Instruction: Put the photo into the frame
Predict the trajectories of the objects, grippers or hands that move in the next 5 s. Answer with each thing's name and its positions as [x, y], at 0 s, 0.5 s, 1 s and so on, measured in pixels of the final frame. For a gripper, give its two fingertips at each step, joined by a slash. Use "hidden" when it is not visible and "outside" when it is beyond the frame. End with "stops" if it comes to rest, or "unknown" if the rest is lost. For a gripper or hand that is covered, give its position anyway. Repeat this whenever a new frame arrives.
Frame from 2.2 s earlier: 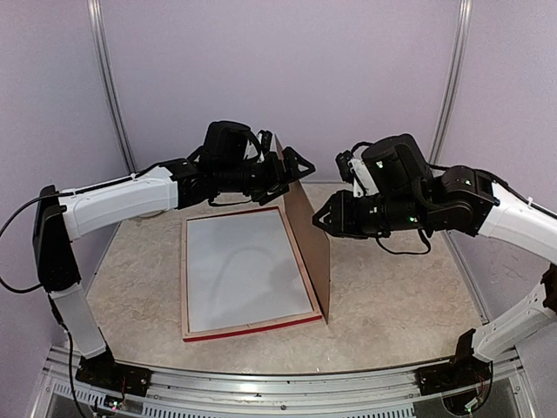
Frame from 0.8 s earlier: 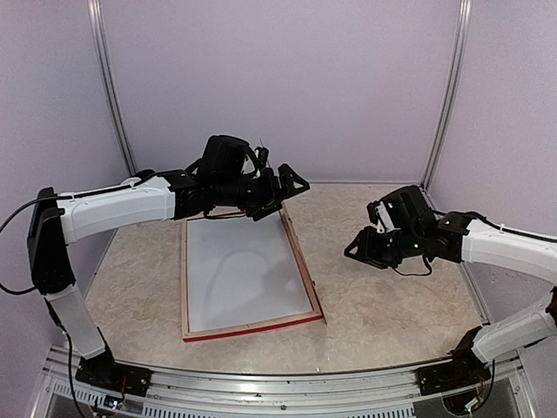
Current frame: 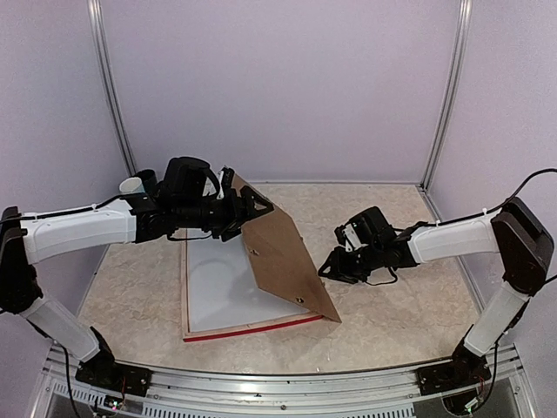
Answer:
brown backing board: [278, 251] [275, 260] [272, 266] [268, 271] [264, 273] [261, 277] [258, 278] stops
robot's left gripper: [252, 224]/[272, 207] [237, 243]/[250, 232] [232, 264]/[233, 263] [225, 270]/[225, 270] [218, 272]/[218, 272] [213, 278]/[214, 277] [210, 278]/[210, 278] [206, 279]/[206, 279] stops
robot's right gripper: [320, 273]/[328, 275] [319, 280]/[327, 282] [318, 280]/[325, 283] [322, 274]/[331, 277] [339, 240]/[348, 243] [343, 257]/[353, 258] [334, 284]/[344, 283] [332, 295]/[343, 293] [326, 291]/[337, 289] [321, 287]/[333, 285] [314, 281]/[326, 278]

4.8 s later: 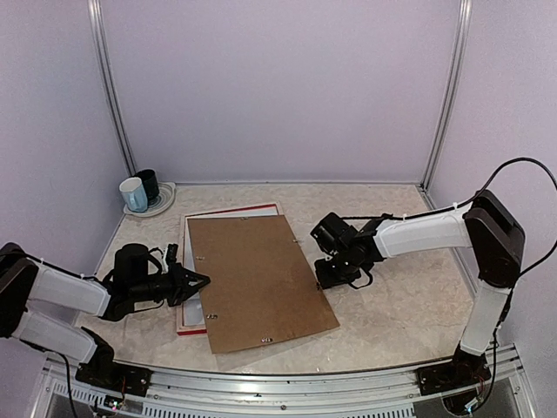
robot's left gripper: [207, 281]/[207, 280] [208, 282]/[208, 282] [208, 283]/[209, 283] [208, 283]/[209, 282] [208, 283]/[209, 282] [208, 283]/[209, 282] [209, 284]/[209, 283] [209, 284]/[209, 284] [208, 285]/[209, 284] [203, 291]/[205, 289] [201, 294]/[204, 291]
robot's right gripper: [319, 282]/[331, 279] [311, 283]/[324, 279] [311, 254]/[324, 251] [307, 228]/[320, 225] [304, 235]/[316, 231] [304, 242]/[314, 237] [303, 246]/[313, 240] [304, 245]/[314, 239] [318, 244]/[330, 241] [307, 253]/[316, 255] [301, 262]/[306, 266]

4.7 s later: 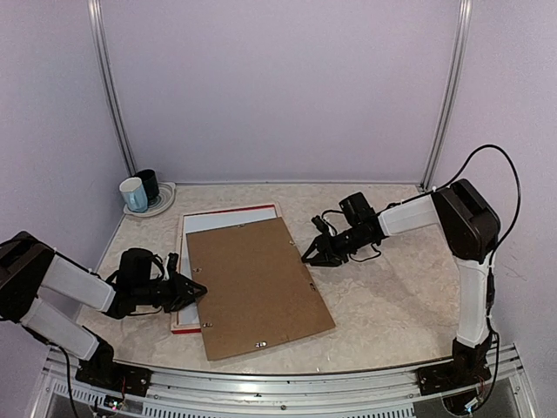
robot's right gripper: [303, 260]/[311, 263] [301, 266]/[303, 267] [303, 269]/[303, 269] [303, 269]/[304, 271] [303, 268]/[305, 270] [304, 269]/[305, 272] [300, 264]/[302, 266] [300, 262]/[302, 268] [295, 274]/[296, 277] stops

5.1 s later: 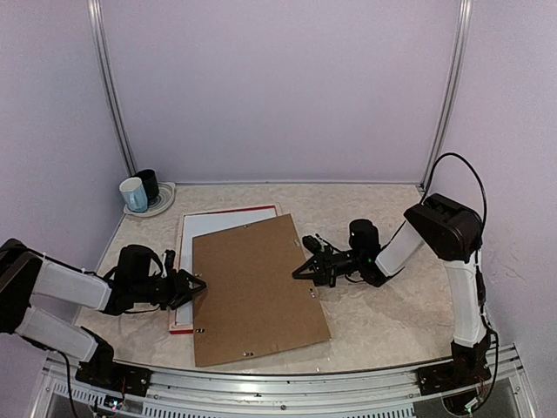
brown backing board: [254, 290] [252, 281] [249, 272] [247, 265] [245, 260] [241, 260] [238, 260] [235, 260] [236, 262] stops
robot's left gripper: [196, 293]/[205, 284] [188, 282]/[198, 272] [167, 272]/[177, 259] [163, 280]/[174, 268] [166, 282]/[175, 272] [173, 279]/[181, 270] stops
robot's right gripper: [294, 277]/[294, 277] [296, 272]/[296, 272] [292, 258]/[292, 258] [285, 251]/[285, 251] [281, 248]/[281, 248] [279, 249]/[279, 249] [275, 249]/[275, 249] [271, 249]/[271, 250] [271, 253]/[273, 257] [270, 250]/[277, 257] [274, 248]/[287, 254]

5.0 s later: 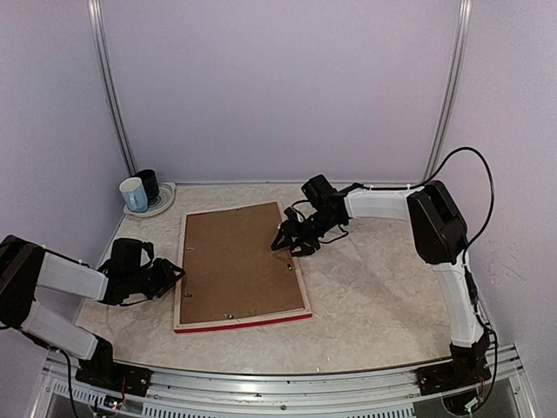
brown backing board: [238, 263] [238, 263] [239, 263] [241, 262] [255, 270] [275, 295] stops
red-edged wooden picture frame: [239, 266] [239, 266] [240, 265] [242, 264] [256, 272] [275, 297] stops
robot's left gripper: [176, 280]/[184, 272] [174, 281]/[183, 273] [176, 279]/[181, 274] [179, 275]/[185, 270] [193, 281]/[199, 277] [203, 307]/[210, 303] [196, 261]/[207, 255] [225, 271]/[237, 268] [236, 265]/[246, 262] [239, 261]/[249, 258] [222, 224]/[234, 219]
robot's right gripper: [274, 248]/[287, 254] [283, 234]/[299, 238] [287, 242]/[301, 245] [288, 250]/[300, 252] [306, 256]/[311, 256] [333, 283]/[340, 284] [316, 256]/[329, 255] [272, 299]/[283, 295] [265, 304]/[275, 300] [265, 305]/[275, 301] [259, 288]/[289, 277]

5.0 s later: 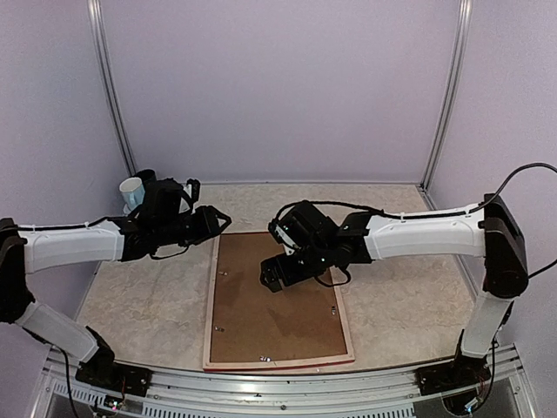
robot's left gripper: [219, 226]/[230, 221] [230, 249]/[243, 246] [232, 254]/[244, 253] [233, 253]/[245, 252] [226, 243]/[239, 241] [208, 260]/[221, 259] [208, 270]/[222, 269] [209, 270]/[223, 269] [212, 271]/[226, 269] stops
robot's right gripper: [262, 280]/[294, 268] [296, 262]/[330, 253] [301, 271]/[334, 262] [309, 267]/[341, 260] [316, 262]/[345, 256] [276, 269]/[296, 262] [262, 287]/[279, 280] [240, 275]/[257, 268] [244, 281]/[261, 274] stops

